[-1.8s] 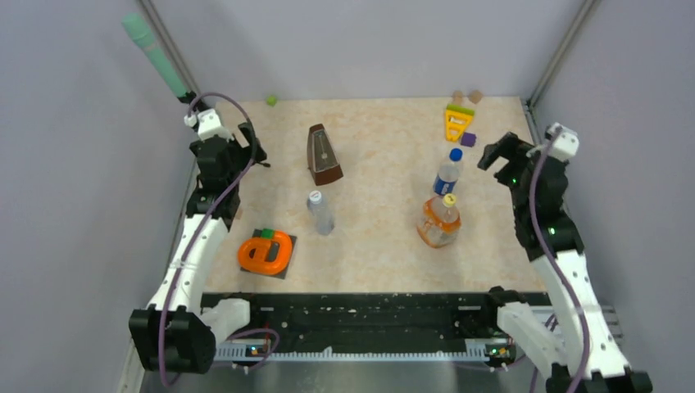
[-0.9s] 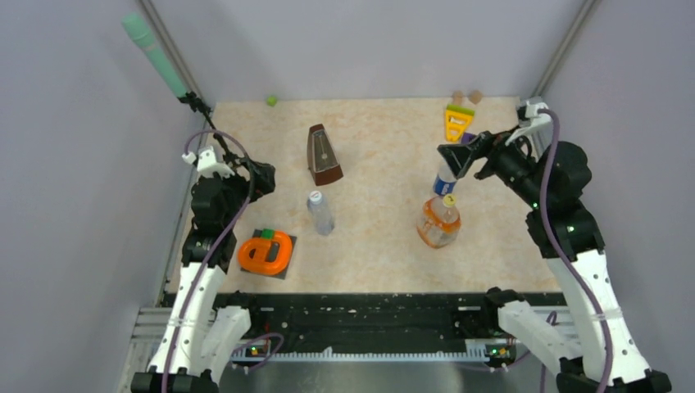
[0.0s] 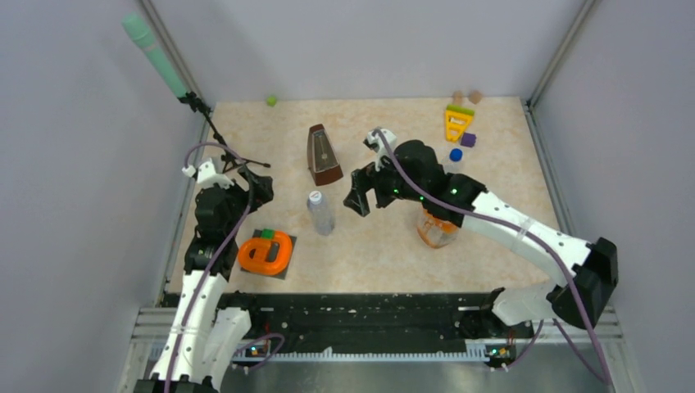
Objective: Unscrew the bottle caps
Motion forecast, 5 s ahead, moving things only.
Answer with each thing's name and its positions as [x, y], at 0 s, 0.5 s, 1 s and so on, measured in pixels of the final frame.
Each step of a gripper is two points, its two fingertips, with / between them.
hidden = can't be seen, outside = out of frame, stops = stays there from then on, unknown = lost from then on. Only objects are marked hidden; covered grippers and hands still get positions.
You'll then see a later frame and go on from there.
clear plastic bottle: [320, 214] [320, 214] [320, 214] [320, 214] [320, 214] [332, 200] [339, 195] [337, 205] [337, 211] stops
robot's left gripper: [244, 191]/[268, 178] [226, 202]/[251, 184] [222, 202]/[247, 184] [224, 202]/[248, 184] [232, 203]/[257, 187] [260, 196]/[285, 189] [301, 192]/[323, 201] [324, 190]/[342, 207] [340, 197]/[349, 217] [347, 201]/[354, 220] [350, 207]/[354, 217]
robot's right gripper: [344, 202]/[367, 185] [317, 215]/[339, 196] [306, 218]/[329, 200] [311, 214]/[328, 198] [312, 213]/[325, 201] [325, 202]/[338, 194] [336, 182]/[346, 177] [339, 192]/[345, 186] [342, 195]/[343, 185] stops

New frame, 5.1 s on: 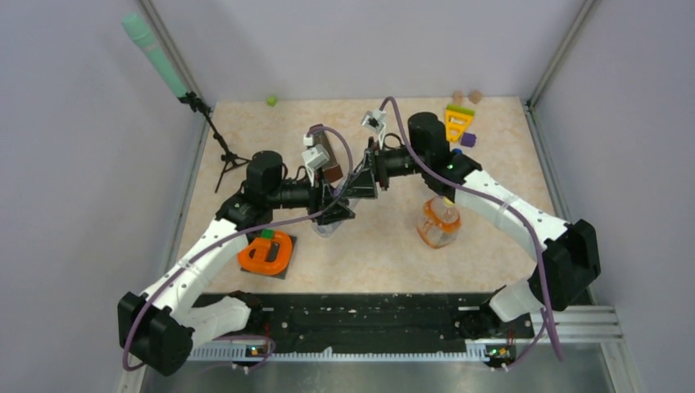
robot's right gripper: [340, 195]/[344, 184] [343, 173]/[353, 170] [344, 165]/[350, 165] [341, 164]/[347, 164] [342, 162]/[346, 162] [341, 164]/[345, 164] [342, 166]/[345, 166] [341, 173]/[344, 171] [342, 174]/[346, 170] [345, 170]/[350, 169] [346, 160]/[351, 160]

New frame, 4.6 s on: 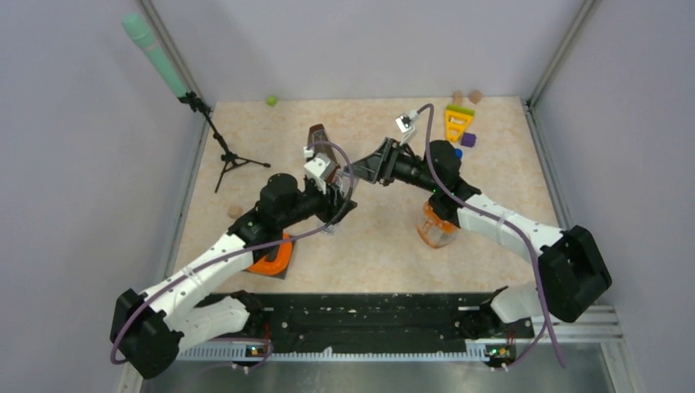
clear plastic bottle: [339, 201] [340, 200] [340, 200] [342, 200] [348, 203] [356, 204] [353, 201] [349, 199] stops
robot's left gripper: [345, 196]/[356, 203] [349, 194]/[359, 202] [349, 195]/[360, 203] [350, 195]/[361, 203] [359, 201]/[368, 209] [372, 204]/[378, 214] [366, 206]/[373, 217] [357, 195]/[367, 204] stops
robot's right gripper: [345, 167]/[351, 167] [347, 160]/[351, 160] [346, 160]/[351, 161] [346, 162]/[350, 162] [352, 166]/[354, 165] [356, 168]/[358, 164] [356, 170]/[362, 164] [353, 160]/[359, 156] [350, 162]/[354, 160] [352, 163]/[355, 161] [355, 165]/[359, 164]

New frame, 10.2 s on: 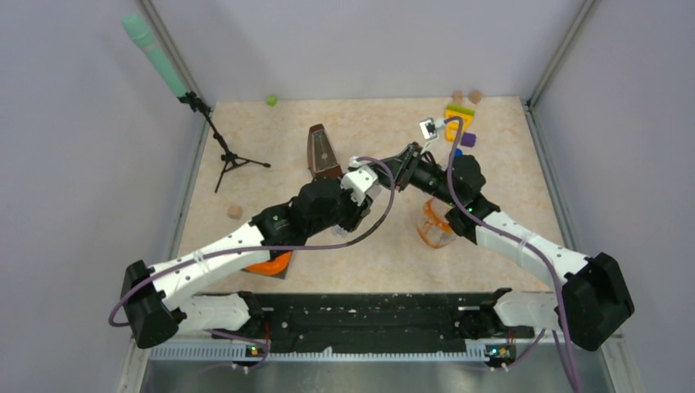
robot's left gripper: [358, 199]/[368, 210] [354, 197]/[365, 207] [353, 200]/[363, 211] [367, 208]/[372, 218] [371, 207]/[376, 216] [370, 207]/[378, 217] [361, 199]/[371, 209] [357, 195]/[368, 205] [356, 195]/[367, 205] [367, 204]/[373, 214] [374, 216]/[374, 225]

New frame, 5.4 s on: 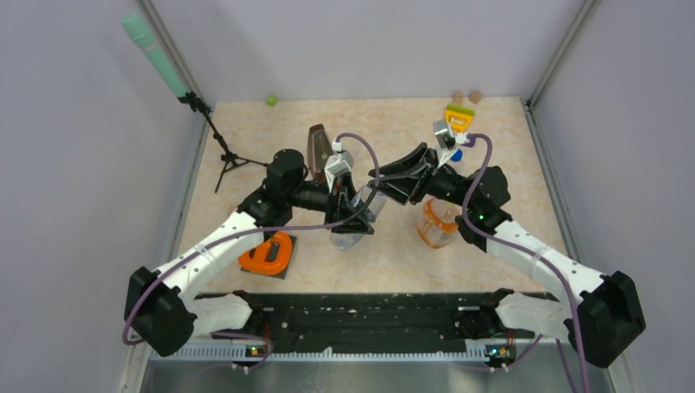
clear plastic bottle: [356, 217] [356, 218] [355, 220] [355, 219] [352, 205] [344, 197] [340, 193] [338, 193] [337, 193] [335, 193] [330, 193]
robot's left gripper: [375, 219]/[374, 229] [374, 222]/[373, 231] [373, 224]/[371, 233] [371, 225]/[371, 234] [364, 204]/[369, 213] [354, 193]/[361, 202] [349, 190]/[357, 198] [348, 189]/[355, 199] [348, 190]/[355, 199] [347, 191]/[355, 200] [341, 189]/[349, 198]
robot's right gripper: [368, 181]/[369, 173] [367, 183]/[367, 175] [368, 183]/[367, 176] [375, 174]/[377, 168] [383, 162]/[388, 159] [452, 138]/[462, 139] [525, 155]/[533, 161] [512, 195]/[518, 202] [522, 206]/[527, 213] stops

